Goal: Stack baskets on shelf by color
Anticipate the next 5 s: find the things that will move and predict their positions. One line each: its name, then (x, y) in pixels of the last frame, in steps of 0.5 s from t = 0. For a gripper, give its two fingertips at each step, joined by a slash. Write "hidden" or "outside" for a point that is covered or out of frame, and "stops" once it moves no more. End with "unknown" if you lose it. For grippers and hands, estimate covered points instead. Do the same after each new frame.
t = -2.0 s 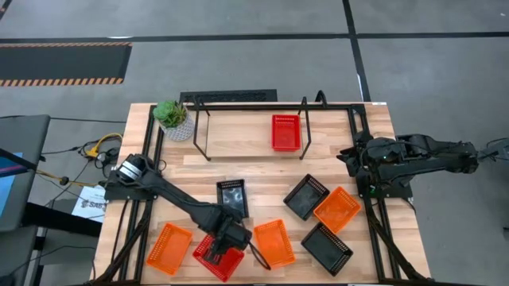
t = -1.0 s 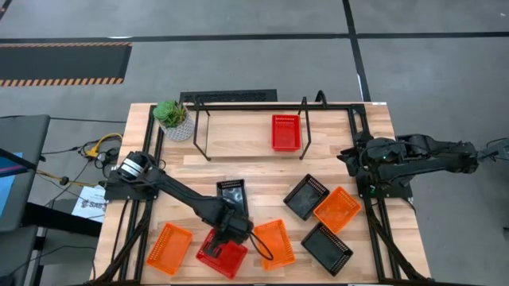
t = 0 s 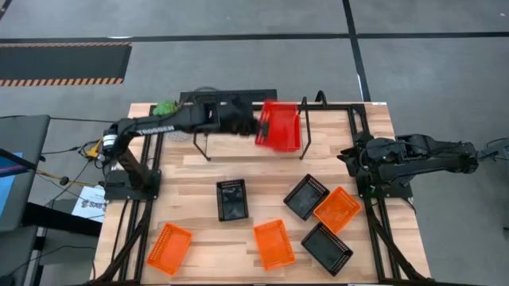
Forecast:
red plastic basket: (277, 125) (288, 117) (285, 122) (285, 125) (285, 129) (285, 131) stops
robot's left gripper: (263, 124)/(263, 124) (276, 120)/(276, 120) (273, 125)/(273, 125) (274, 127)/(274, 127) (272, 127)/(275, 127) (268, 122)/(273, 122) (260, 134)/(263, 134) (268, 143)/(270, 143) (269, 146)/(271, 146) (228, 163)/(235, 169) (215, 193)/(228, 198)

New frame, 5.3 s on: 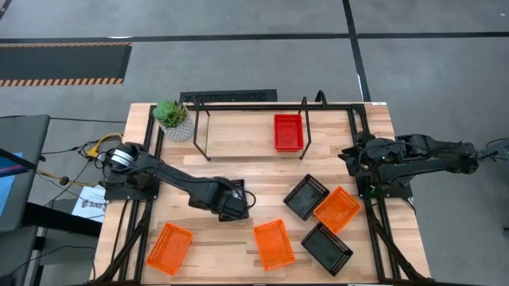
black plastic basket: (232, 200) (234, 193) (237, 186) (239, 176) (243, 155) (247, 133) (250, 129) (252, 129) (255, 130) (257, 132) (258, 134)
robot's left gripper: (216, 204)/(229, 207) (220, 203)/(230, 205) (224, 202)/(224, 202) (230, 168)/(230, 168) (238, 138)/(238, 138) (239, 132)/(239, 132) (239, 130)/(239, 130) (240, 133)/(240, 133) (244, 132)/(245, 132) (247, 137)/(250, 136) (248, 134)/(252, 133)

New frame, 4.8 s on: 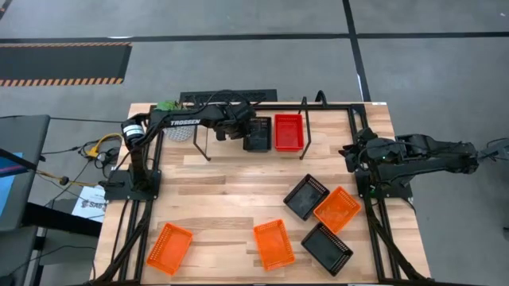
robot's left gripper: (246, 135)/(250, 134) (247, 132)/(253, 131) (242, 129)/(249, 128) (263, 141)/(270, 142) (287, 159)/(292, 161) (295, 171)/(300, 173) (298, 172)/(303, 174) (297, 177)/(302, 181) (290, 173)/(296, 178) (302, 184)/(307, 189) (302, 184)/(307, 190)

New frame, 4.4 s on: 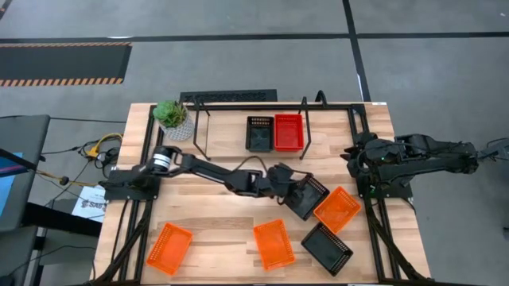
black plastic basket: (306, 197) (306, 197) (306, 196) (305, 196) (306, 195) (308, 196) (304, 187) (292, 164) (269, 127) (264, 122) (261, 125)
robot's left gripper: (299, 182)/(305, 187) (302, 186)/(308, 191) (305, 174)/(310, 179) (293, 178)/(298, 183) (294, 187)/(299, 192) (296, 191)/(296, 191) (299, 190)/(299, 190) (284, 173)/(284, 173) (247, 122)/(247, 122) (251, 125)/(251, 125) (250, 126)/(250, 126)

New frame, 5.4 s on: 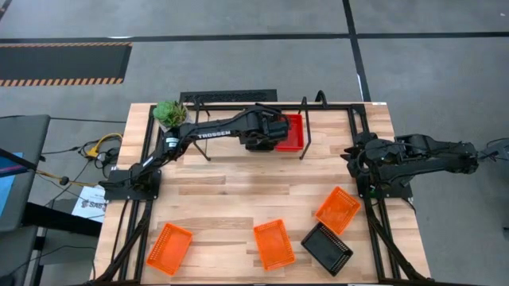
black plastic basket: (327, 249) (327, 249) (327, 249) (327, 249) (327, 249) (327, 249) (327, 249) (327, 248) (326, 246) (328, 235) (324, 215)
robot's left gripper: (253, 125)/(253, 125) (252, 124)/(256, 124) (249, 125)/(258, 126) (262, 154)/(271, 158) (300, 177)/(307, 184) (319, 186)/(325, 195) (322, 212)/(328, 220) (312, 223)/(318, 231) (309, 229)/(313, 234) (313, 225)/(313, 225) (316, 207)/(316, 207)

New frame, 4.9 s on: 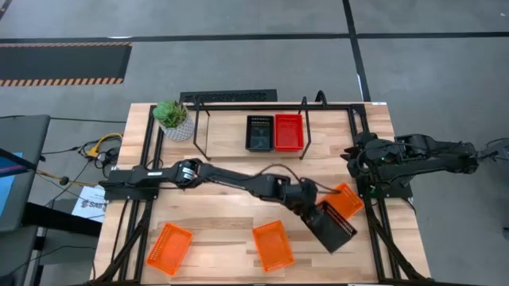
black plastic basket: (329, 226) (303, 171) (280, 126) (270, 125) (260, 125) (259, 129) stops
robot's left gripper: (318, 213)/(318, 213) (302, 155)/(302, 155) (275, 99)/(275, 99) (259, 97)/(259, 97) (264, 106)/(264, 106) (262, 111)/(262, 111) (262, 111)/(262, 111) (263, 109)/(263, 113) (277, 107)/(278, 112) (308, 136)/(310, 142) (327, 173)/(330, 179)

